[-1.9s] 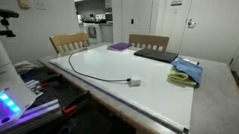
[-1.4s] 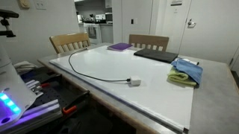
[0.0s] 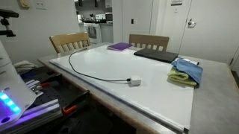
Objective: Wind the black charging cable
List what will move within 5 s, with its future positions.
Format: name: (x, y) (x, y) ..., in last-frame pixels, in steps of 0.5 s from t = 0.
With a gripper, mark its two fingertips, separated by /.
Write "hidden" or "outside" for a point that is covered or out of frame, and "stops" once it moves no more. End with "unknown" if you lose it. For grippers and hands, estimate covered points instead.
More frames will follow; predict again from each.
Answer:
gripper: (97, 7)/(82, 6) (94, 12)/(81, 12) (92, 18)/(80, 18) (92, 18)/(80, 18) (93, 22)/(82, 21) (92, 27)/(81, 26) (91, 35)/(81, 33) (90, 38)/(81, 37) (90, 39)/(80, 37) (86, 38)/(77, 38) (83, 42)/(73, 42)

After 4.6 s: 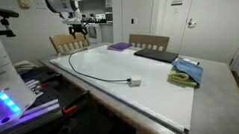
gripper: (85, 39)/(76, 39) (83, 42)/(73, 42) (81, 43)/(71, 43) (80, 46)/(71, 46) (81, 48)/(72, 47) (80, 50)/(72, 49) (82, 50)/(74, 50) (83, 51)/(75, 51) (83, 51)/(76, 51) (82, 51)/(79, 51) (81, 51)/(80, 51)

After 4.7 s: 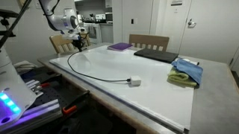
gripper: (81, 51)/(81, 51) (81, 49)/(81, 49) (88, 40)/(87, 40) (94, 35)/(94, 35) (96, 36)/(96, 36) (98, 42)/(98, 42) (100, 44)/(100, 44) (100, 45)/(101, 45) (100, 52)/(101, 52) (100, 55)/(101, 55) (105, 56)/(105, 56)

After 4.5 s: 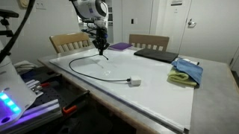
gripper: (101, 55)/(101, 55) (105, 57)/(105, 57) (106, 59)/(106, 60) (104, 58)/(109, 59) (105, 51)/(115, 53) (108, 50)/(116, 51) (109, 50)/(116, 51) (118, 54)/(123, 53) (129, 55)/(129, 53) (135, 58)/(133, 56) (135, 58)/(133, 57)

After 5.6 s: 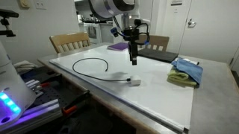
black charging cable: (92, 77) (92, 77) (92, 77) (92, 77) (92, 77) (92, 77) (92, 77) (92, 77) (94, 77) (96, 76) (97, 74)
white power adapter: (136, 81) (136, 81) (136, 81) (136, 81) (136, 81) (136, 81) (136, 81) (136, 80) (136, 78) (136, 73) (134, 67)
gripper: (135, 64)/(132, 61) (136, 67)/(134, 63) (138, 70)/(134, 65) (137, 77)/(133, 71) (136, 81)/(131, 74) (135, 82)/(130, 74) (137, 83)/(130, 75) (136, 85)/(130, 78) (137, 82)/(133, 78) (139, 77)/(134, 74) (136, 69)/(130, 67)

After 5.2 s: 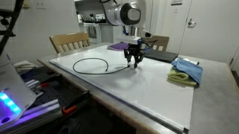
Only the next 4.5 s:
black charging cable: (97, 74) (97, 74) (97, 73) (97, 72) (97, 71) (97, 71) (96, 70) stops
white power adapter: (132, 66) (132, 66) (131, 63) (126, 58) (123, 56) (120, 55) (114, 54) (110, 54) (107, 54) (105, 54)
gripper: (135, 68)/(129, 66) (135, 68)/(129, 66) (135, 65)/(128, 64) (128, 58)/(122, 59) (127, 57)/(121, 58) (122, 55)/(116, 56) (116, 54)/(111, 56) (114, 54)/(110, 56) (108, 52)/(105, 54) (104, 55)/(103, 57)

